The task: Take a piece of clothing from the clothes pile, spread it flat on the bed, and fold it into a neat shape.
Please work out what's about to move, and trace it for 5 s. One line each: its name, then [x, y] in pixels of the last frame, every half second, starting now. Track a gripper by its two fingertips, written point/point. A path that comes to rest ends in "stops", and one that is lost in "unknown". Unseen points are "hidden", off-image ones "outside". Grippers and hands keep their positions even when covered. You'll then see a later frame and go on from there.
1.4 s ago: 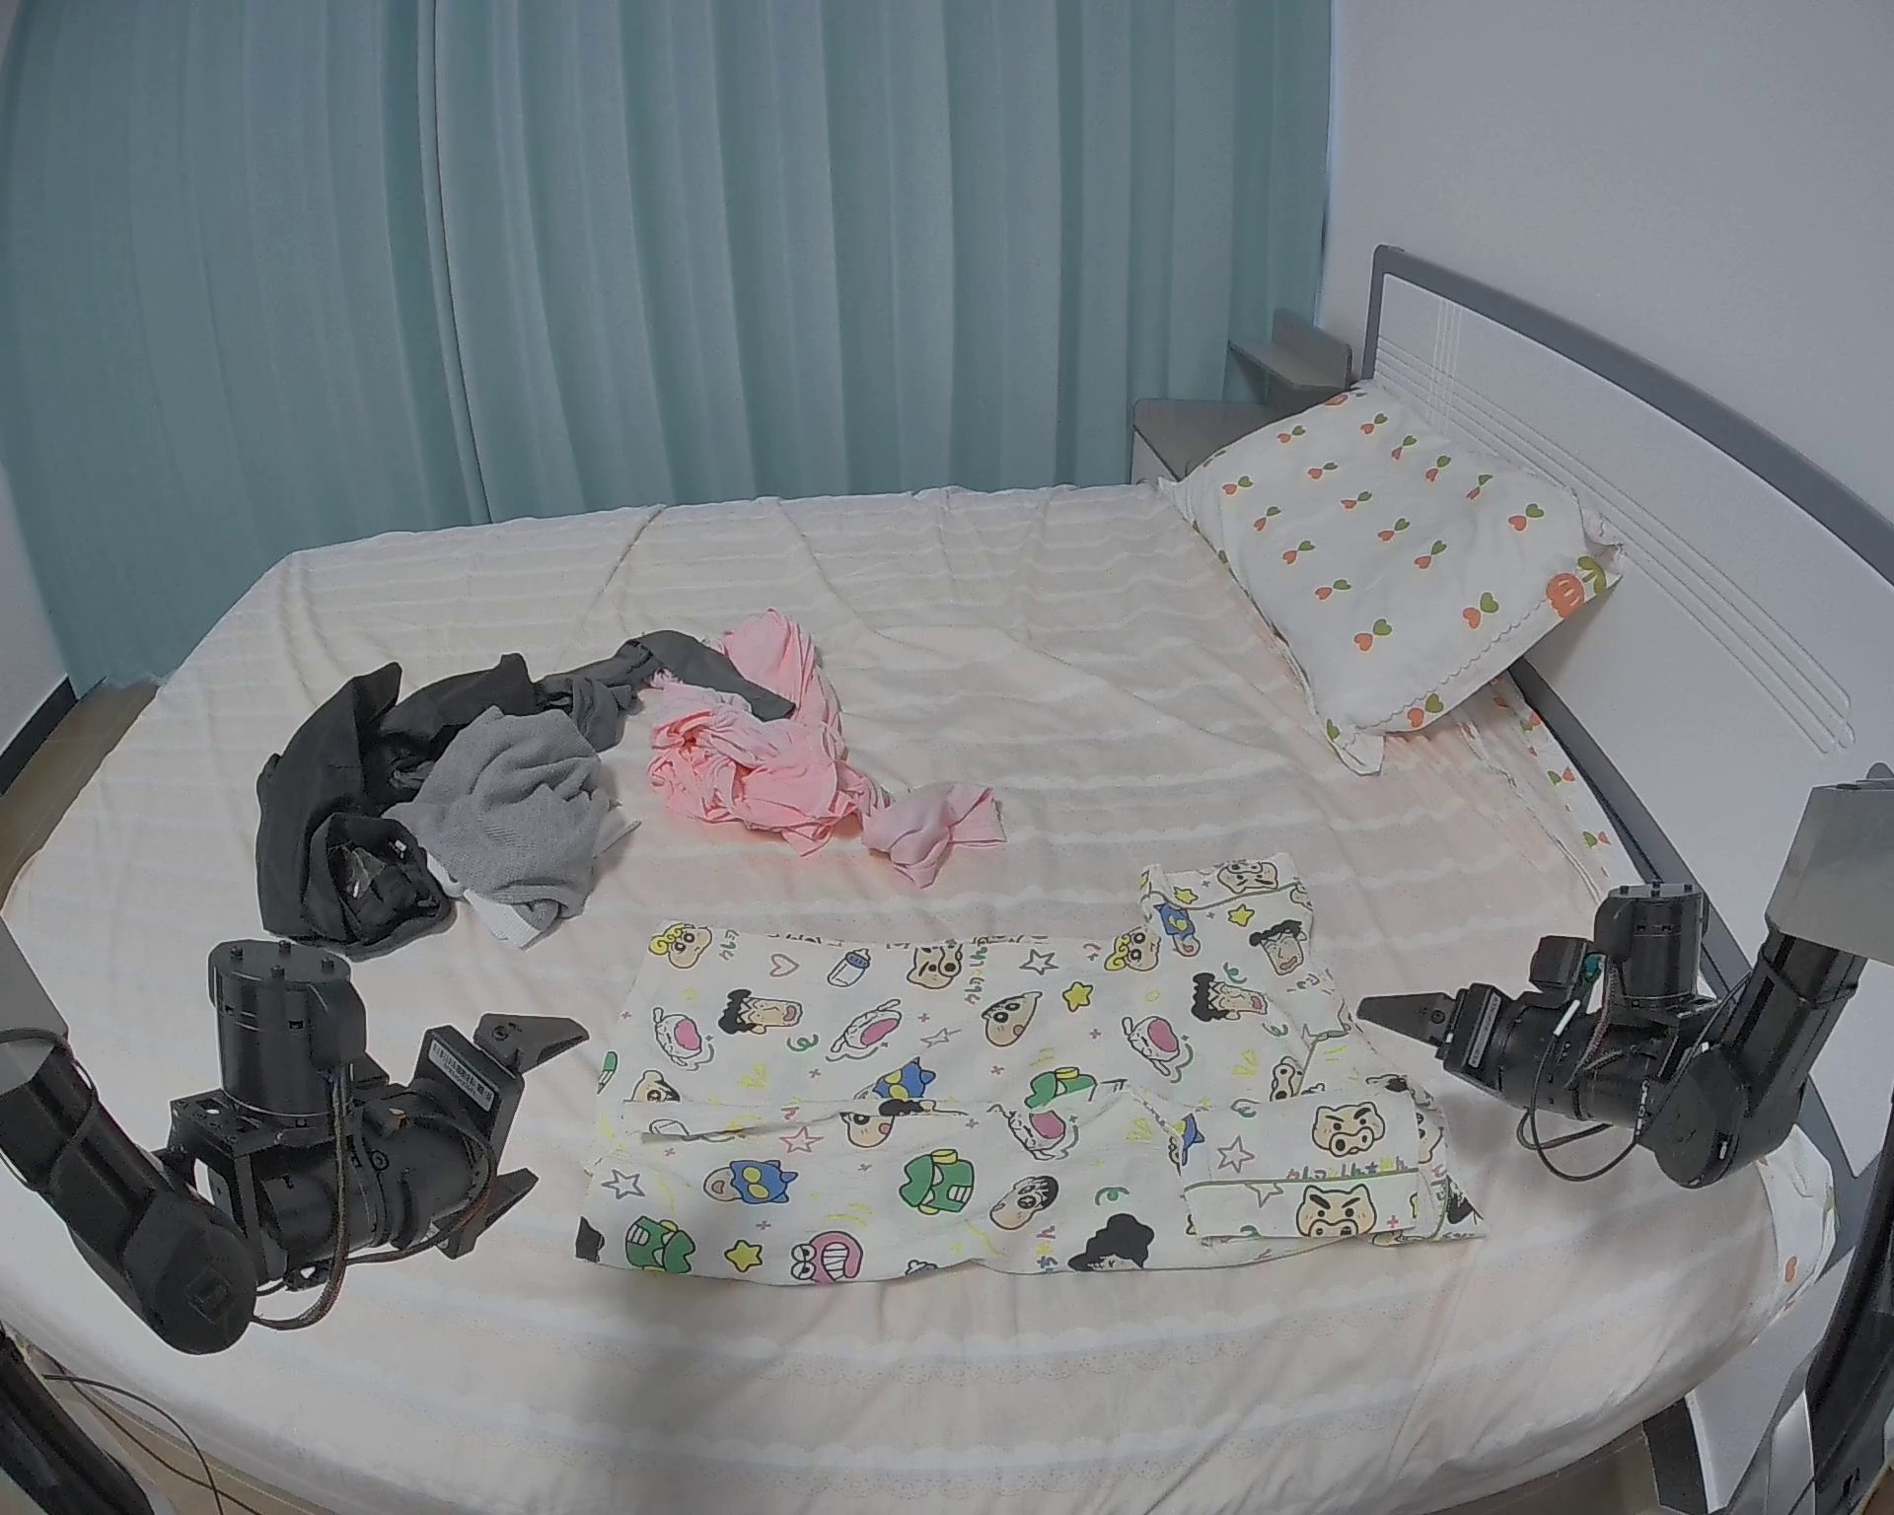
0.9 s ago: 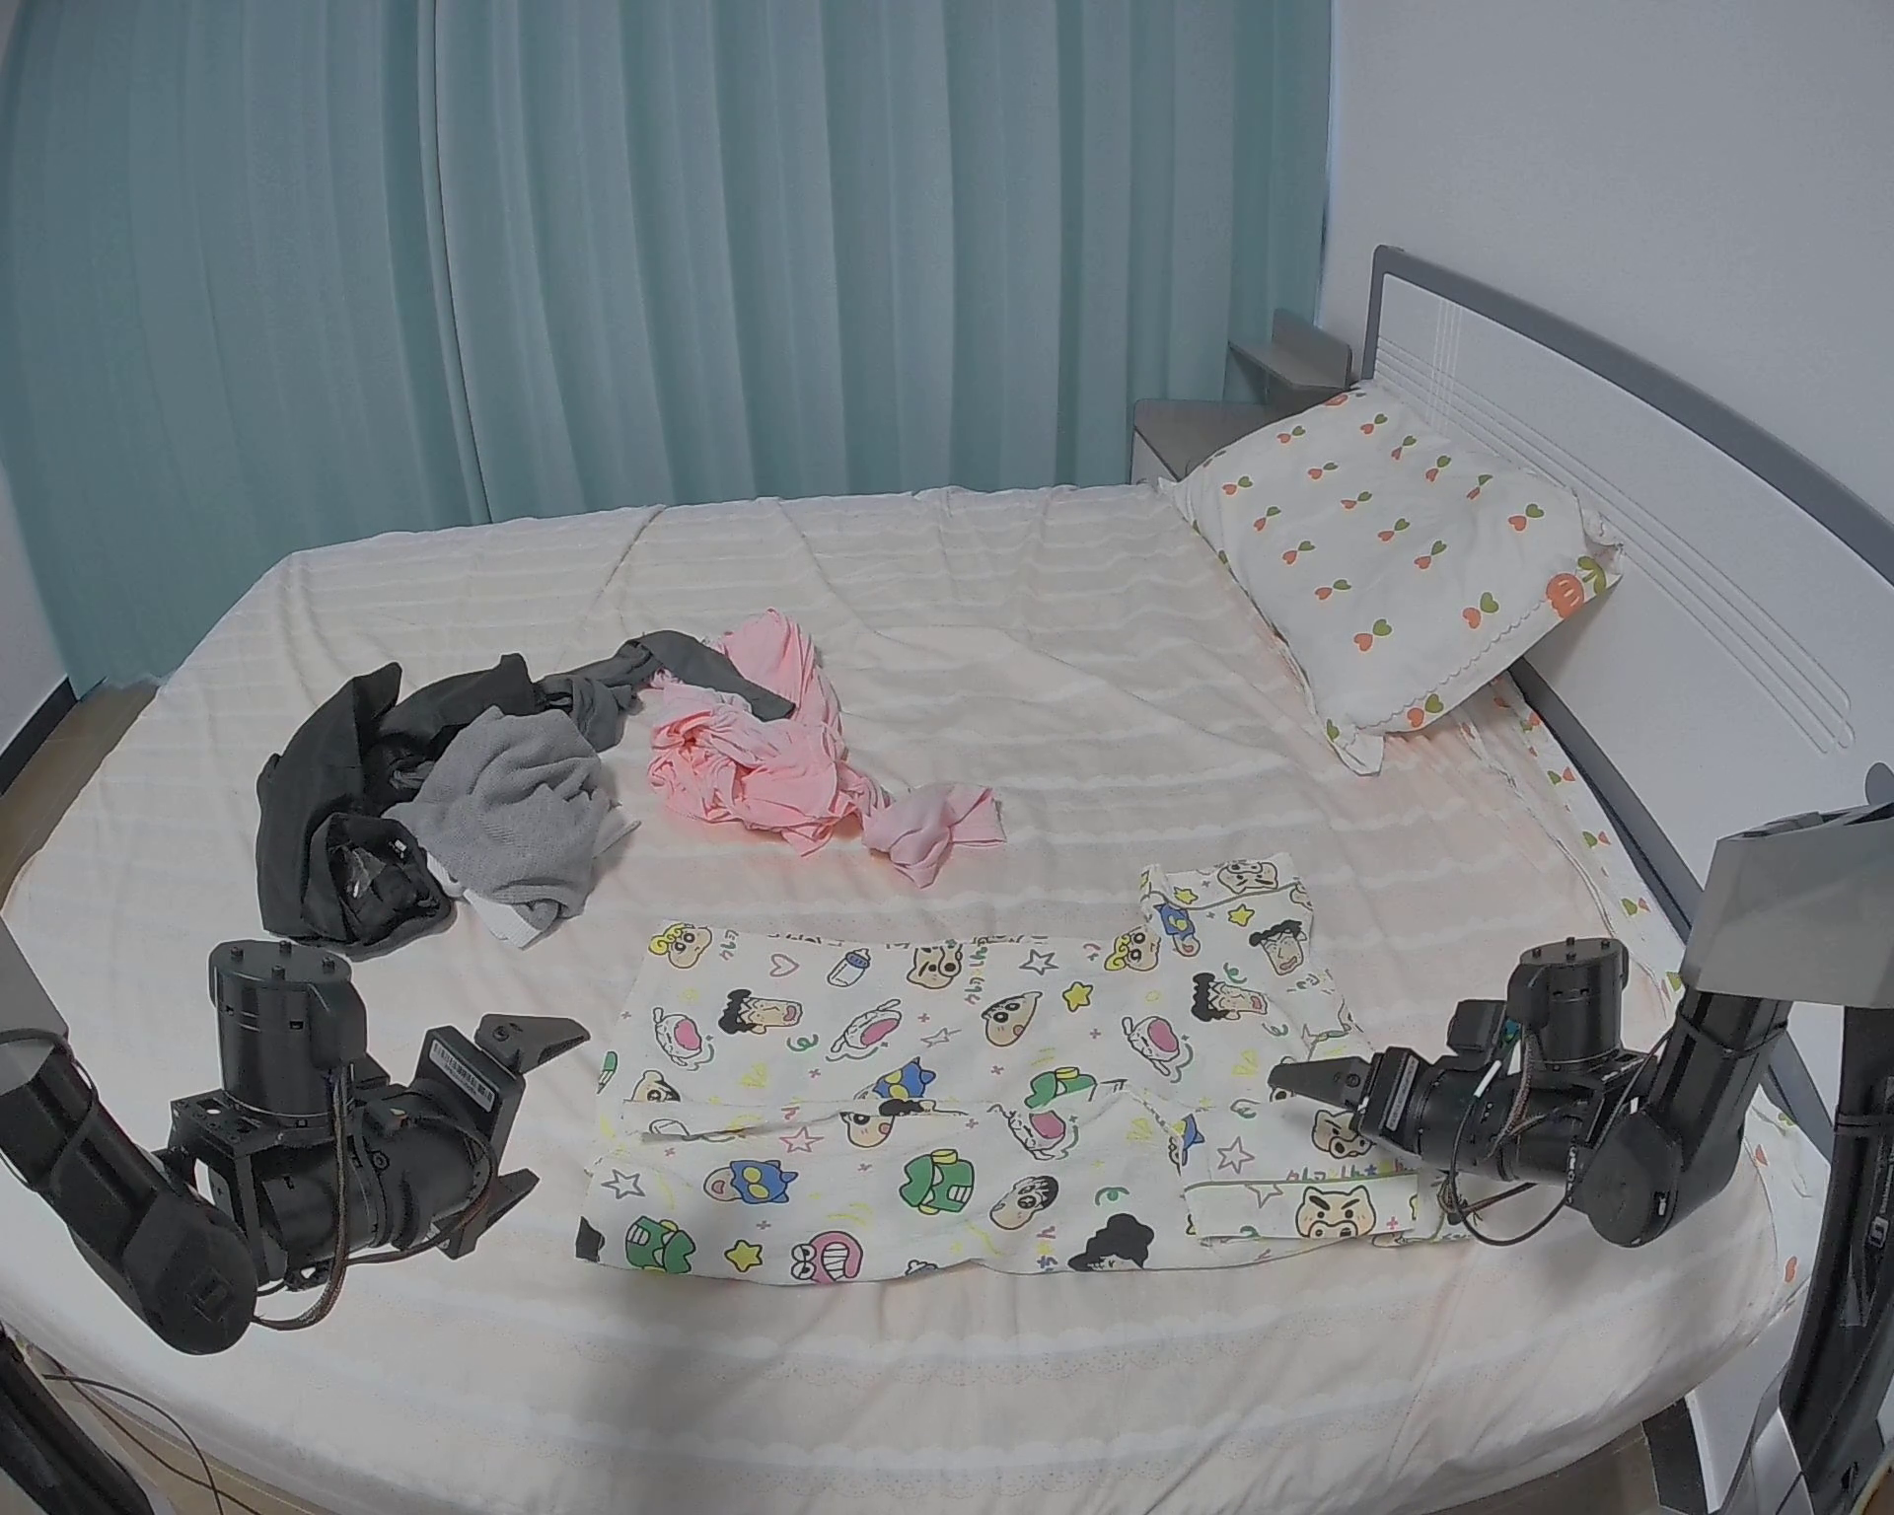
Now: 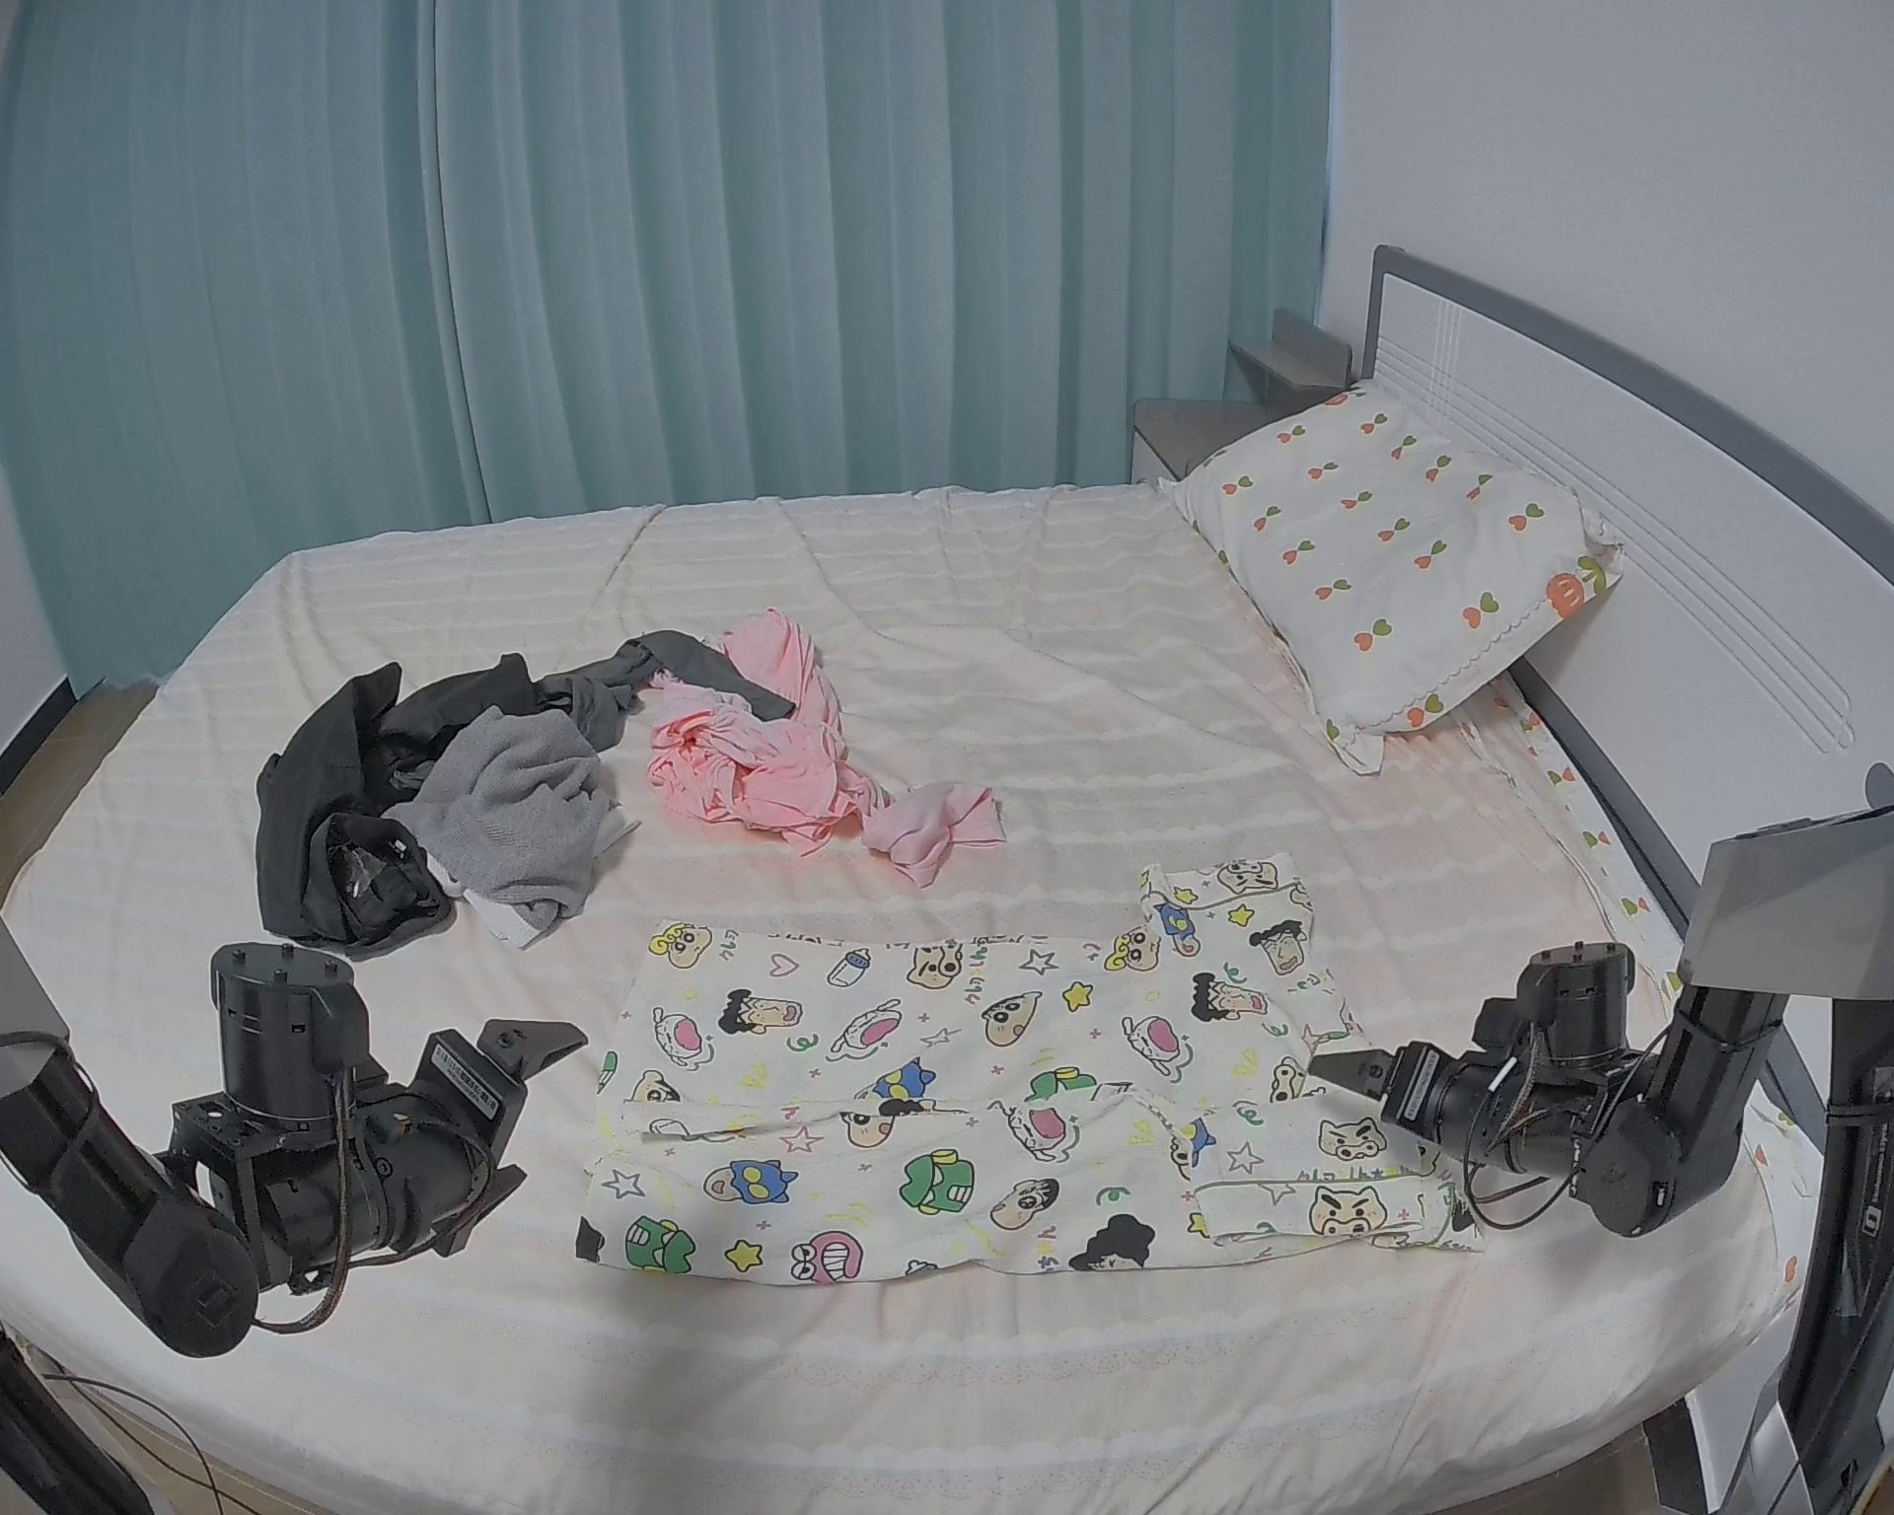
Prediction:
white cartoon-print garment: [1027, 1098] [1024, 1082] [1021, 1066] [1032, 1054] [1105, 1058] [1139, 1071] stops
robot's left gripper: [517, 1173]/[581, 1050] [535, 1177]/[613, 1065] [547, 1189]/[628, 1081] [543, 1189]/[625, 1081] [565, 1154]/[657, 1059] [695, 1111]/[796, 1026] [772, 1132]/[884, 1069] [798, 1080]/[907, 1016] [724, 1011]/[814, 929] [734, 1061]/[849, 1015] [758, 1120]/[880, 1100]
robot's right gripper: [1320, 1056]/[1402, 1102] [1284, 1099]/[1373, 1136] [1280, 1105]/[1367, 1138] [1278, 1113]/[1365, 1145] [1272, 1116]/[1360, 1147] [1265, 1109]/[1352, 1138] [1257, 1121]/[1346, 1148] stops

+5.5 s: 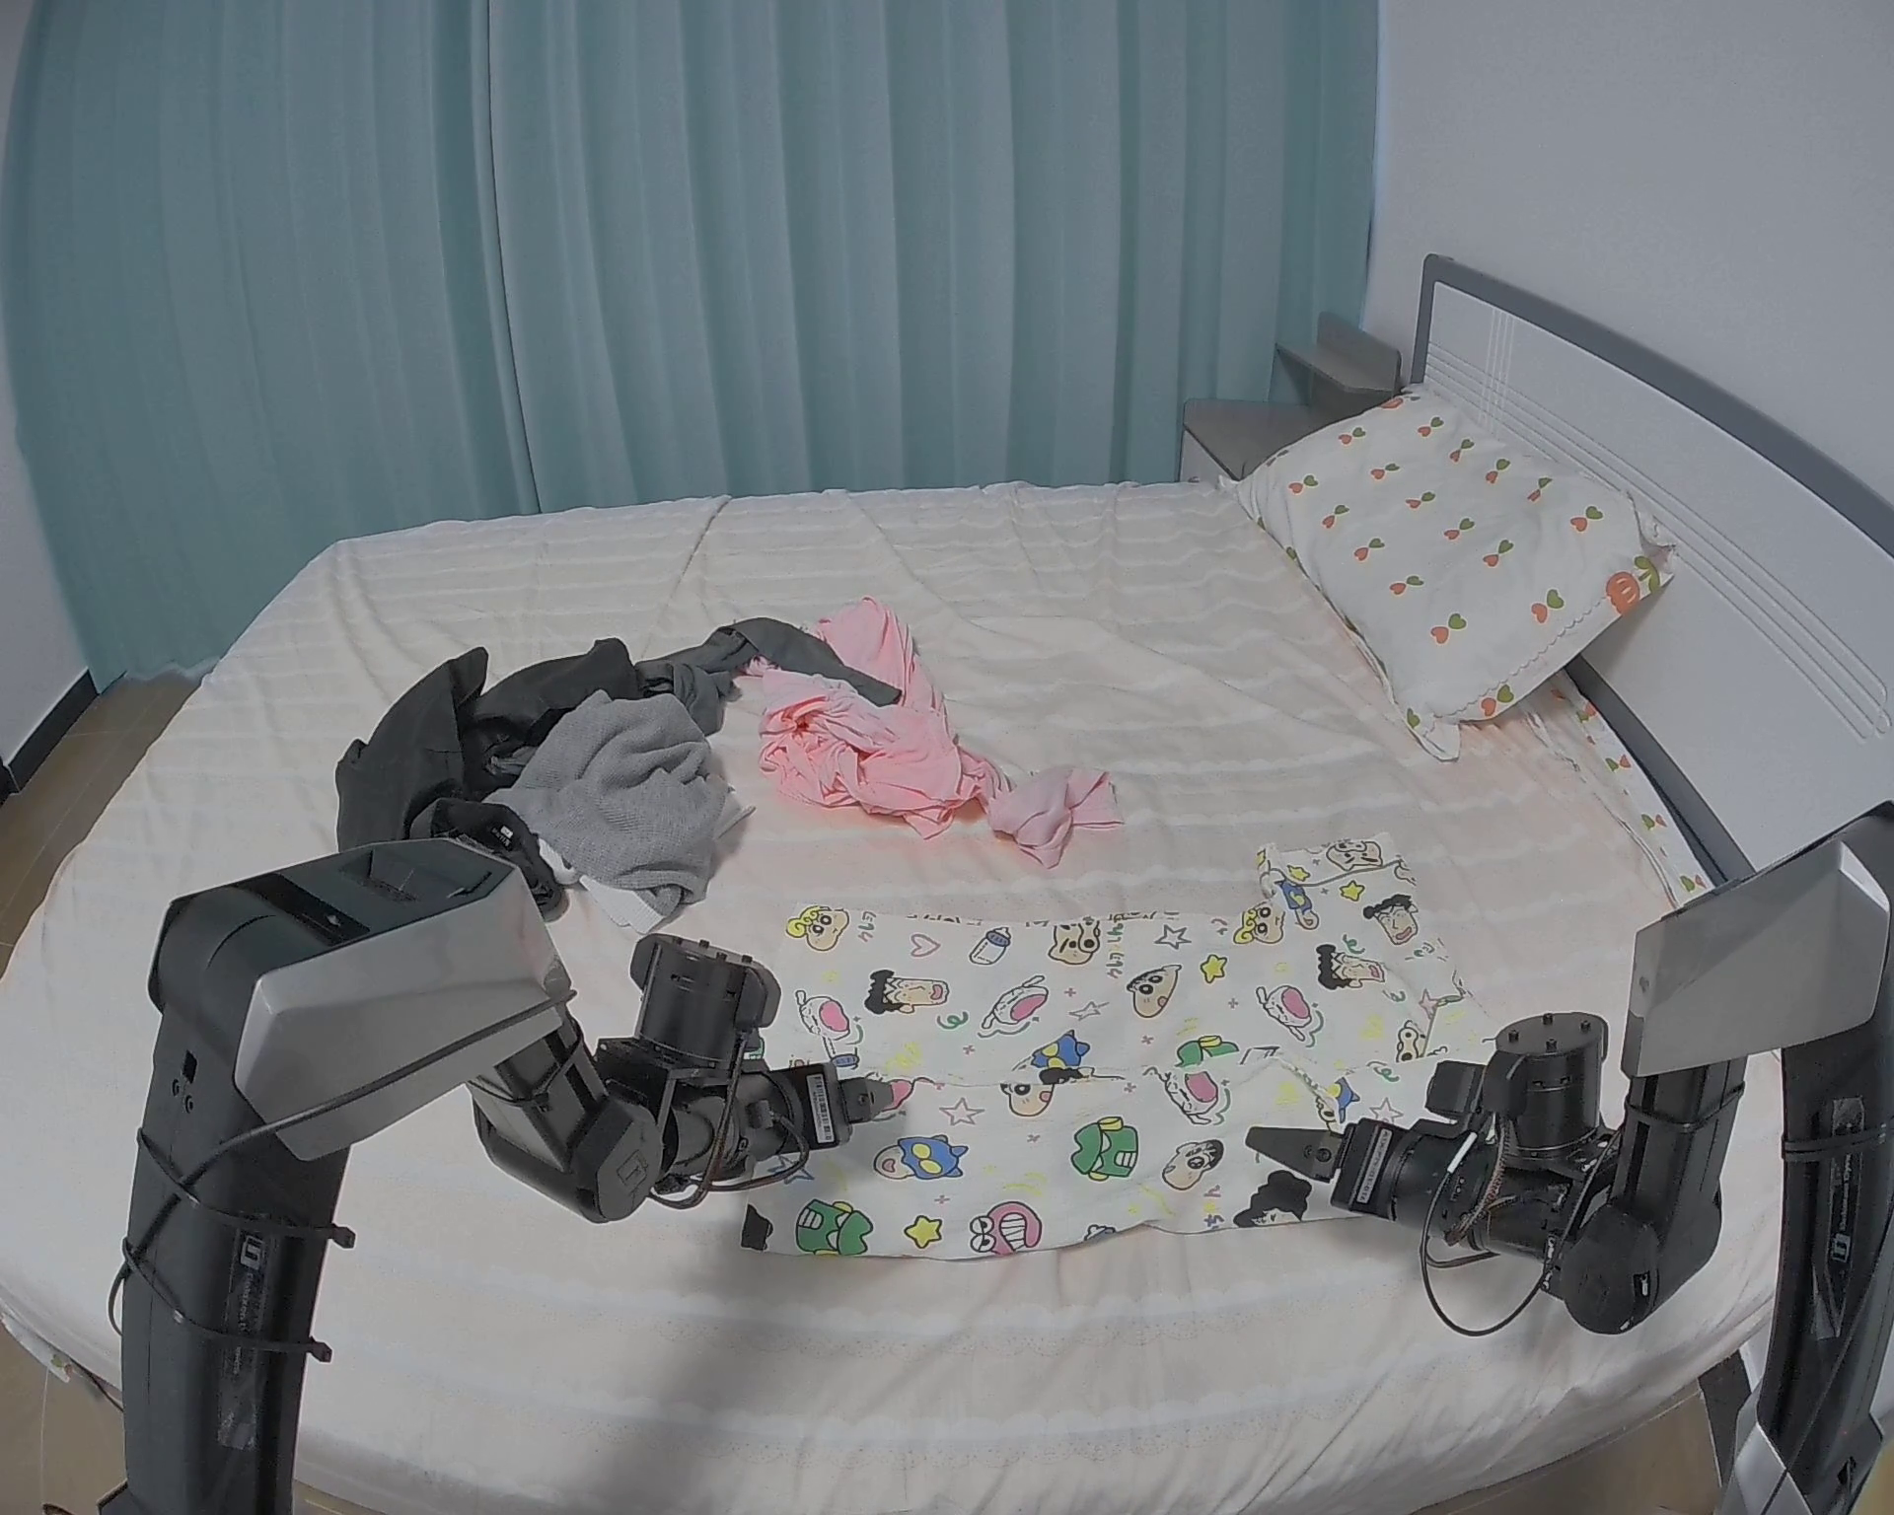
robot's left gripper: [757, 1111]/[877, 1094] [759, 1111]/[871, 1094] [801, 1117]/[806, 1116] [790, 1106]/[800, 1105] [740, 1105]/[862, 1086] [791, 1112]/[814, 1109] [780, 1125]/[786, 1124] [760, 1154]/[766, 1153] [750, 1188]/[756, 1188] [752, 1177]/[758, 1176] [679, 1184]/[807, 1166]

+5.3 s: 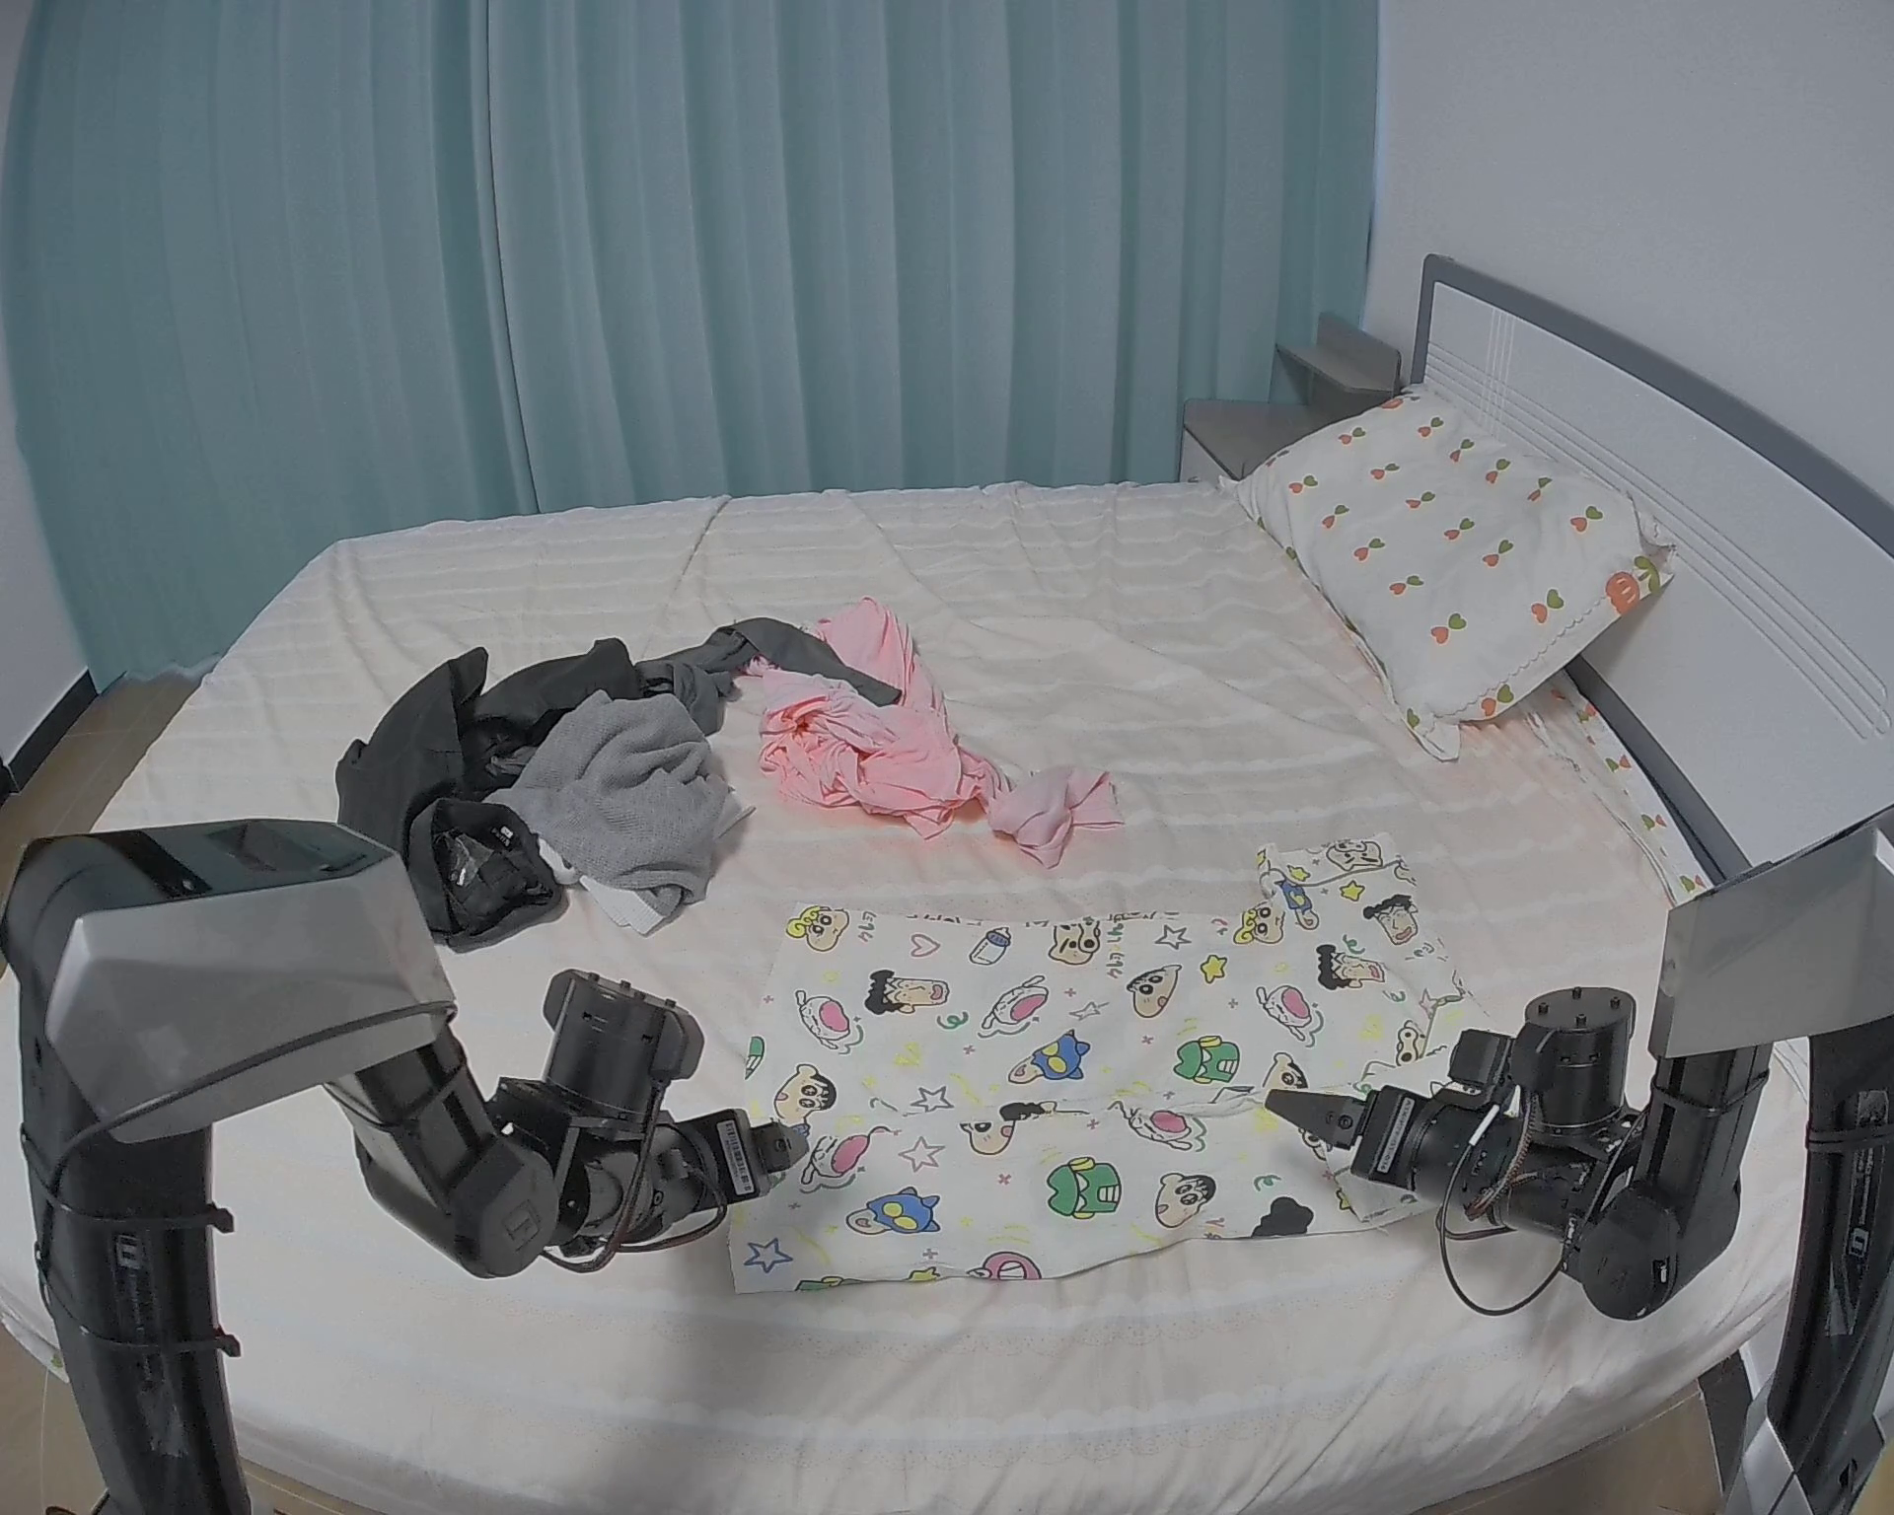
white cartoon-print garment: [1131, 1083] [1123, 1085] [1057, 1088] [1043, 1115] [1045, 1148] stops
robot's left gripper: [662, 1181]/[790, 1145] [663, 1183]/[793, 1129] [668, 1184]/[800, 1131] [671, 1164]/[801, 1109] [634, 1076]/[754, 1024] [647, 1001]/[755, 953] [665, 1010]/[770, 967] [674, 1016]/[771, 981] [708, 996]/[712, 994] [674, 966]/[678, 964] [674, 967]/[679, 965]
robot's right gripper: [1279, 1091]/[1365, 1120] [1293, 1079]/[1378, 1110] [1292, 1080]/[1376, 1111] [1291, 1083]/[1375, 1114] [1287, 1087]/[1372, 1117] [1269, 1097]/[1357, 1124] [1259, 1108]/[1347, 1134] [1259, 1109]/[1347, 1134] [1264, 1064]/[1351, 1093] [1298, 915]/[1383, 960] [1286, 918]/[1375, 958]

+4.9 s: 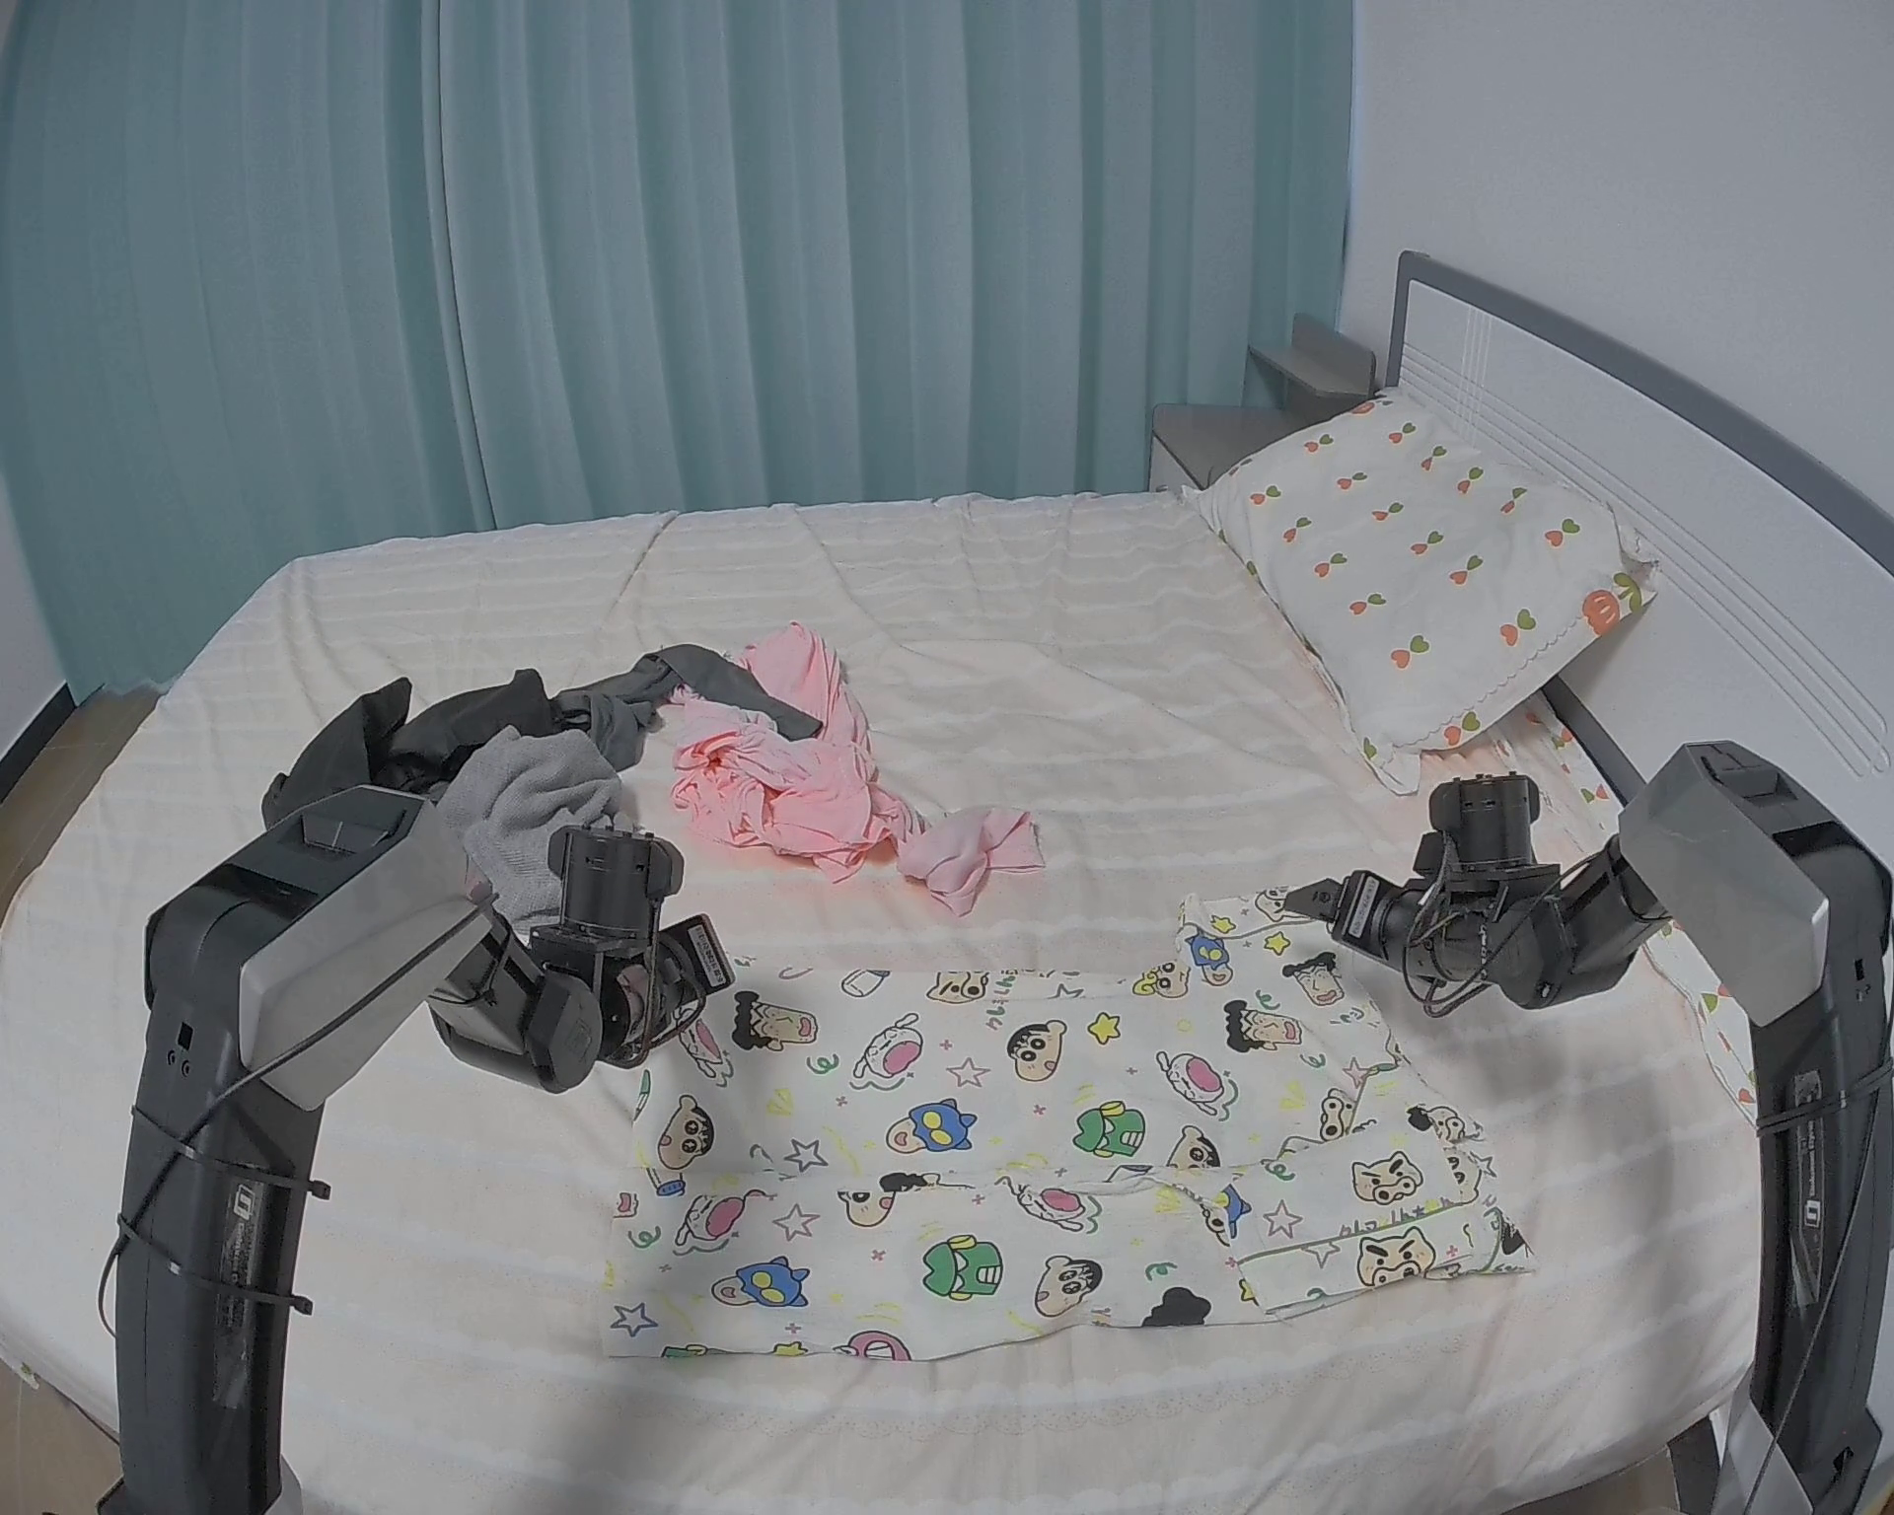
white cartoon-print garment: [1042, 1145] [1042, 1145] [1042, 1140] [1042, 1135] [1042, 1130] [1044, 1154] [1046, 1185] stops
robot's left gripper: [674, 965]/[679, 963] [676, 976]/[681, 974] [678, 979]/[683, 977] [675, 951]/[680, 949] [666, 938]/[671, 936] [654, 976]/[659, 974] [640, 1070]/[646, 1068] [601, 1153]/[698, 1123] [525, 1157]/[630, 1096] [508, 1175]/[561, 1061] [520, 1199]/[562, 1076]
robot's right gripper: [1291, 911]/[1379, 954] [1259, 943]/[1348, 981] [1294, 944]/[1298, 947] [1319, 895]/[1322, 898] [1336, 901]/[1339, 904] [1357, 975]/[1360, 976] [1376, 1083]/[1379, 1083] [1361, 1129]/[1407, 1127] [1419, 1071]/[1492, 1077] [1347, 1012]/[1424, 1042] [1296, 1072]/[1385, 1105]

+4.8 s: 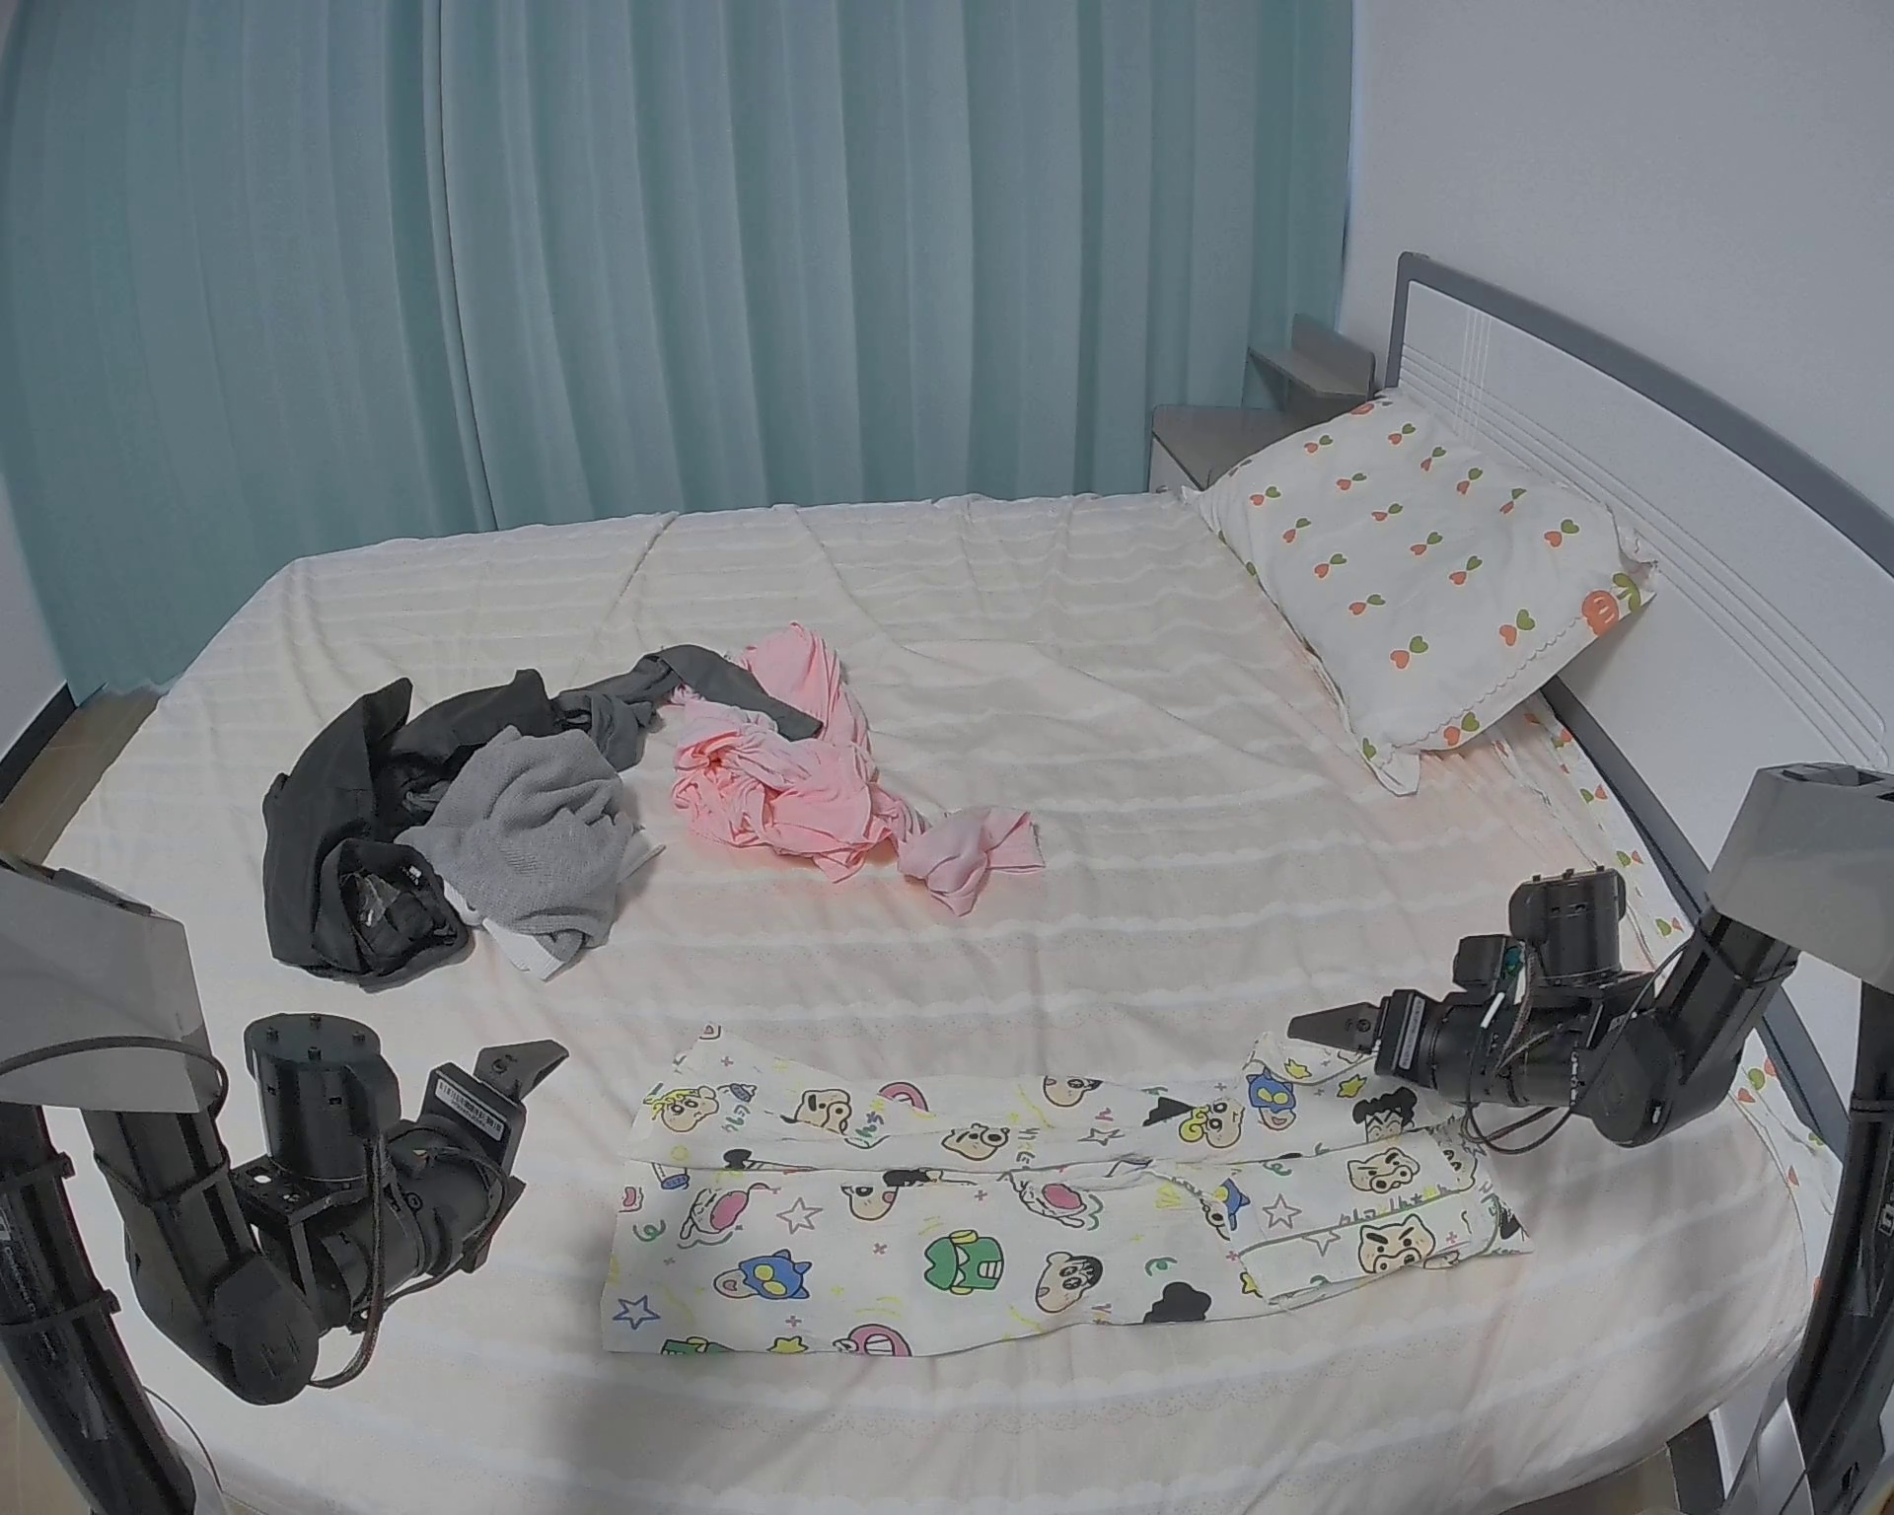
robot's left gripper: [518, 1186]/[559, 1061] [521, 1210]/[565, 1088] [523, 1217]/[568, 1096] stops
robot's right gripper: [1291, 1037]/[1376, 1071] [1327, 1091]/[1415, 1127] [1294, 990]/[1394, 1025] [1206, 1055]/[1328, 1064] [1264, 1073]/[1270, 1073] [1219, 1075]/[1294, 1073] [1201, 1077]/[1302, 1073] [1240, 1092]/[1245, 1092] [1228, 1120]/[1234, 1120] [1162, 1119]/[1298, 1113] [1228, 1036]/[1340, 1085]

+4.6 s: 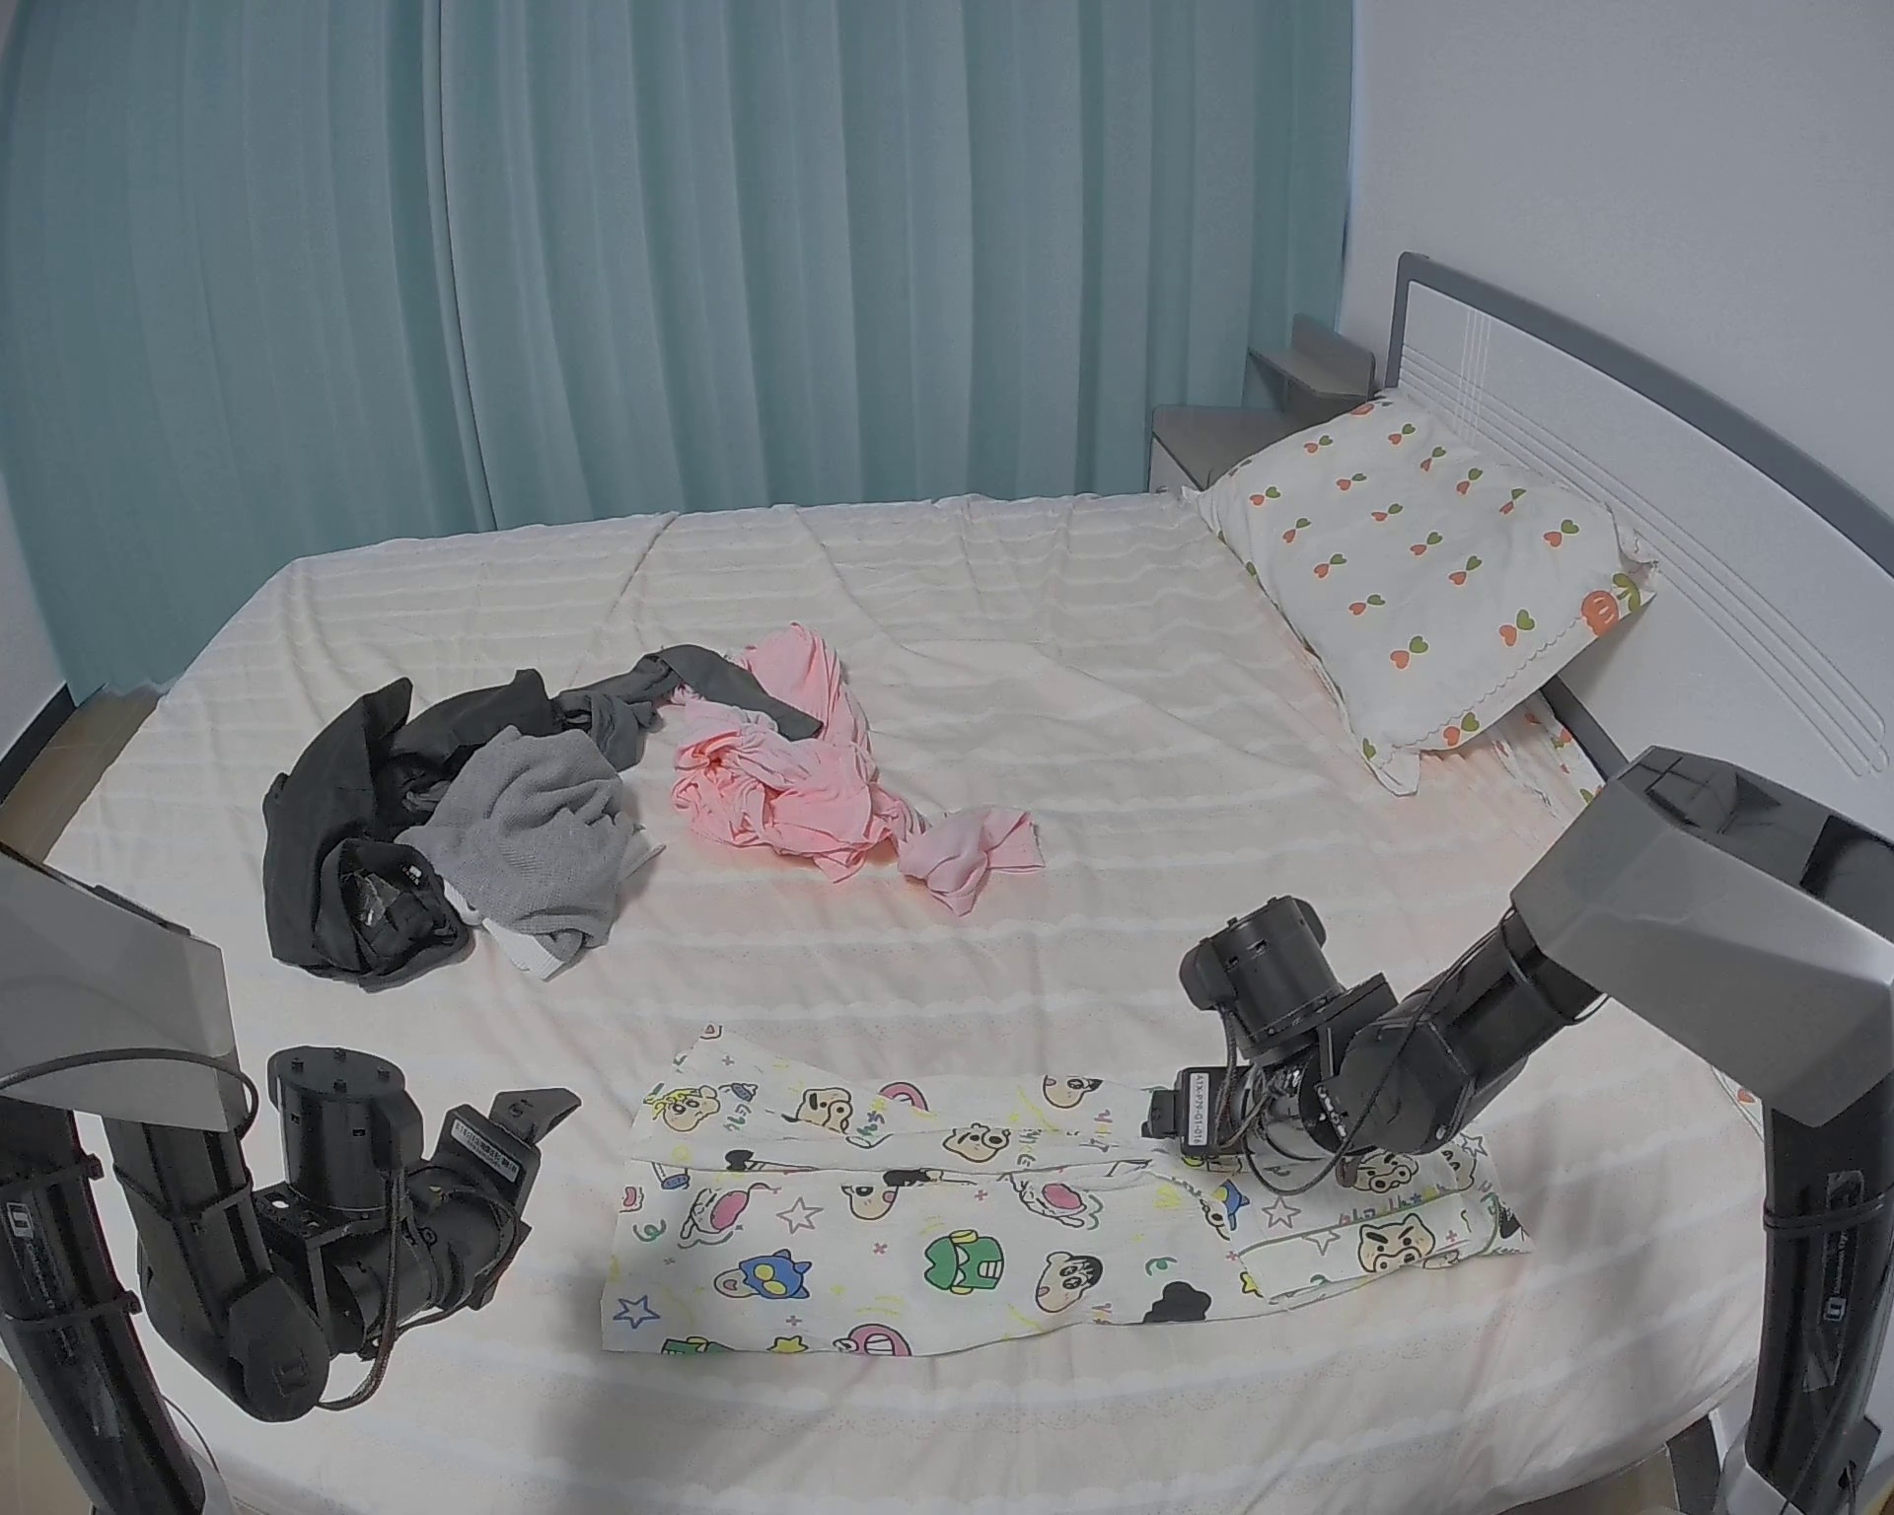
white cartoon-print garment: [1048, 1195] [1048, 1195] [1048, 1195] [1046, 1180] [1041, 1154] [1064, 1146] [1105, 1153] [1131, 1157] [1131, 1157] [1128, 1157] [1112, 1158]
robot's left gripper: [523, 1225]/[570, 1106] [524, 1228]/[572, 1108] [542, 1229]/[592, 1112] [548, 1224]/[598, 1108] [546, 1222]/[603, 1111] [552, 1202]/[627, 1109] [628, 1165]/[732, 1108] [691, 1132]/[807, 1100] [721, 1138]/[840, 1115] [783, 1139]/[793, 1138] [746, 1140]/[754, 1139]
robot's right gripper: [1178, 1102]/[1315, 1103] [1240, 1054]/[1349, 1104] [1295, 1061]/[1399, 1121] [1285, 1073]/[1377, 1146] [1278, 1122]/[1367, 1190] [1277, 1124]/[1366, 1191] [1267, 1133]/[1358, 1198] stops

